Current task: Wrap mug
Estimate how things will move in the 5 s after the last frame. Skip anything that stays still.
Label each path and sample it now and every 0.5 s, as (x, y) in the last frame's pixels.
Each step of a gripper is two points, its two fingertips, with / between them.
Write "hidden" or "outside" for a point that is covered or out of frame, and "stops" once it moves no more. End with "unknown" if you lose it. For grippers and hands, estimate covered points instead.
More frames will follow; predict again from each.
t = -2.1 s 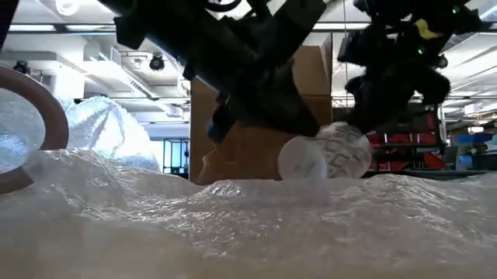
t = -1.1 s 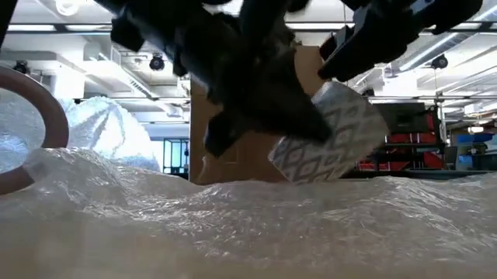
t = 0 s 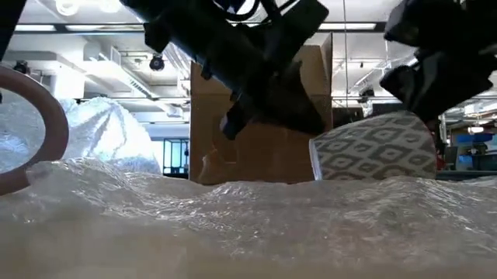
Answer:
gray and white patterned mug: (376, 150) (357, 146) (339, 143) stops
clear bubble wrap sheet: (255, 212) (257, 213) (260, 214) (260, 214) (272, 200) (289, 186) (280, 196) (271, 205) (285, 184) (312, 141) (302, 142)
left gripper: (318, 135)/(325, 129) (318, 114)/(325, 105) (318, 93)/(326, 82) (317, 101)/(324, 91) (317, 100)/(325, 91) (317, 100)/(325, 91) (317, 100)/(325, 91) (317, 100)/(325, 91) (319, 97)/(326, 87) (322, 92)/(329, 81) (329, 83)/(335, 73)
right gripper: (418, 127)/(404, 112) (418, 105)/(394, 84) (418, 83)/(384, 56) outside outside (494, 87)/(481, 74) outside outside outside outside outside

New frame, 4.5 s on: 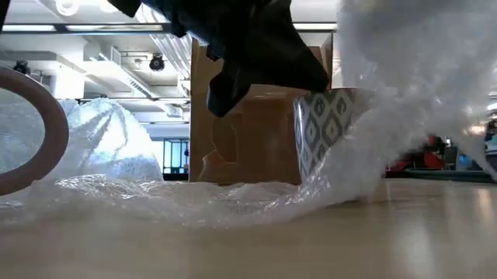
gray and white patterned mug: (335, 142) (335, 142) (335, 142) (335, 142) (336, 142) (338, 141) (339, 141) (342, 141) (345, 142) (348, 142) (350, 142)
clear bubble wrap sheet: (312, 141) (302, 142) (293, 143) (291, 143) (291, 143) (289, 146) (287, 149) (289, 151) (291, 153) (293, 154) (295, 155)
left gripper: (322, 92)/(329, 81) (329, 83)/(335, 73) (332, 80)/(338, 70) (323, 94)/(329, 85) (323, 91)/(330, 83) (326, 80)/(332, 71) (328, 68)/(334, 60) (325, 83)/(331, 74) (321, 98)/(328, 89) (323, 101)/(330, 92) (325, 101)/(332, 92)
right gripper: outside outside (361, 35)/(350, 27) (323, 51)/(313, 43) (321, 51)/(311, 43) (310, 53)/(300, 44) (299, 54)/(289, 45) (303, 57)/(293, 47) (307, 59)/(297, 50) (327, 66)/(316, 58) (338, 66)/(326, 57)

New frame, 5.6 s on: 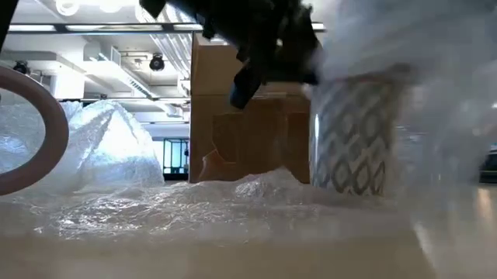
gray and white patterned mug: (356, 137) (361, 135) (367, 135) (370, 136) (371, 137) (372, 137) (373, 137) (377, 137) (382, 136) (389, 135) (387, 137)
clear bubble wrap sheet: (311, 164) (307, 159) (309, 170) (309, 176) (308, 178) (307, 180) (306, 182) (304, 185) (303, 187) (303, 189) (299, 193)
left gripper: (325, 86)/(332, 77) (331, 67)/(335, 57) (325, 95)/(330, 85) (332, 98)/(339, 86) (334, 98)/(340, 86) (337, 98)/(343, 86) (341, 98)/(346, 87) (343, 95)/(349, 83) (346, 91)/(351, 80) (348, 88)/(353, 78) (342, 92)/(349, 82)
right gripper: (381, 71)/(369, 62) (413, 74)/(403, 61) (412, 71)/(401, 57) (380, 32)/(367, 25) (383, 28)/(371, 20) (386, 29)/(374, 21) (389, 30)/(377, 22) (396, 55)/(382, 47) (401, 79)/(387, 70) (404, 89)/(390, 81) (400, 72)/(387, 64)

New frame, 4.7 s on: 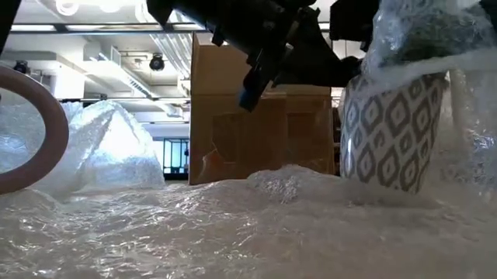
gray and white patterned mug: (391, 134) (385, 138) (388, 137) (392, 136) (395, 134) (397, 133) (386, 138) (380, 140) stops
clear bubble wrap sheet: (303, 190) (297, 195) (293, 201) (295, 199) (295, 195) (291, 196) (289, 202) stops
left gripper: (349, 87)/(353, 78) (341, 92)/(348, 81) (343, 94)/(349, 83) (344, 95)/(350, 85) (344, 93)/(350, 84) (346, 90)/(351, 80) (348, 89)/(354, 73) (350, 88)/(356, 70) (353, 88)/(360, 73) (356, 88)/(363, 76) (356, 88)/(363, 76)
right gripper: (405, 93)/(391, 85) (399, 73)/(386, 65) (400, 87)/(387, 79) (397, 59)/(383, 52) (401, 57)/(387, 49) (408, 84)/(393, 76) (392, 71)/(379, 63) (382, 62)/(371, 54) (381, 59)/(369, 50) (380, 57)/(368, 47) (405, 86)/(390, 78)

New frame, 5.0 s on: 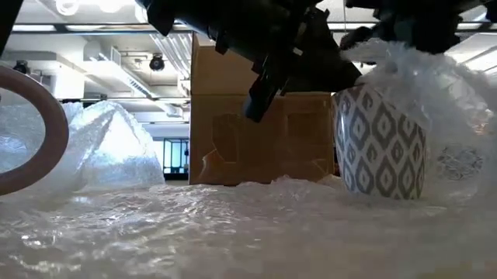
clear bubble wrap sheet: (289, 204) (280, 201) (280, 201) (283, 195) (280, 197) (280, 197) (280, 194) (306, 157) (336, 127) (361, 119) (372, 115)
left gripper: (356, 88)/(363, 76) (360, 88)/(367, 75) (359, 88)/(366, 75) (359, 89)/(365, 78) (308, 76)/(314, 63) (199, 149)/(209, 144) (175, 193)/(187, 192) (226, 132)/(238, 127) (284, 85)/(295, 77) (335, 95)/(343, 86) (361, 96)/(367, 86)
right gripper: (405, 86)/(390, 78) (401, 109)/(386, 101) (398, 109)/(384, 101) (393, 67)/(377, 53) (462, 72)/(451, 60) (475, 100)/(467, 90) (469, 105)/(460, 95) (459, 105)/(450, 94) (449, 107)/(440, 93) (442, 112)/(430, 93) (421, 93)/(409, 73)

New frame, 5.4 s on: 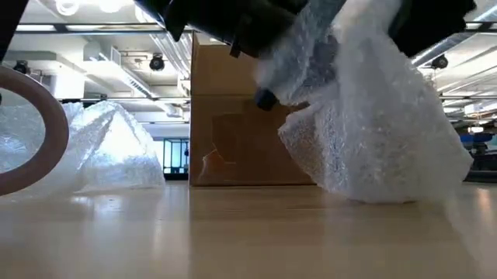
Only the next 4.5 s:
gray and white patterned mug: hidden hidden hidden hidden hidden hidden (405, 140) (393, 141) stops
clear bubble wrap sheet: (373, 115) (392, 107) (388, 107) (389, 110) (392, 115) (396, 116) (414, 119) (405, 119) stops
left gripper: (369, 92)/(374, 83) (363, 69)/(369, 60) (338, 92)/(344, 83) (348, 98)/(353, 89) (379, 93)/(384, 84) (379, 91)/(383, 81) (375, 81)/(380, 72) (365, 86)/(371, 73) (362, 87)/(368, 73) (361, 87)/(367, 72)
right gripper: (397, 64)/(385, 47) (399, 89)/(386, 73) (395, 92)/(383, 78) (396, 88)/(384, 76) (399, 72)/(387, 60) (398, 50)/(386, 39) (417, 90)/(402, 79) (407, 74)/(392, 62) (393, 71)/(381, 59) (382, 72)/(371, 60)

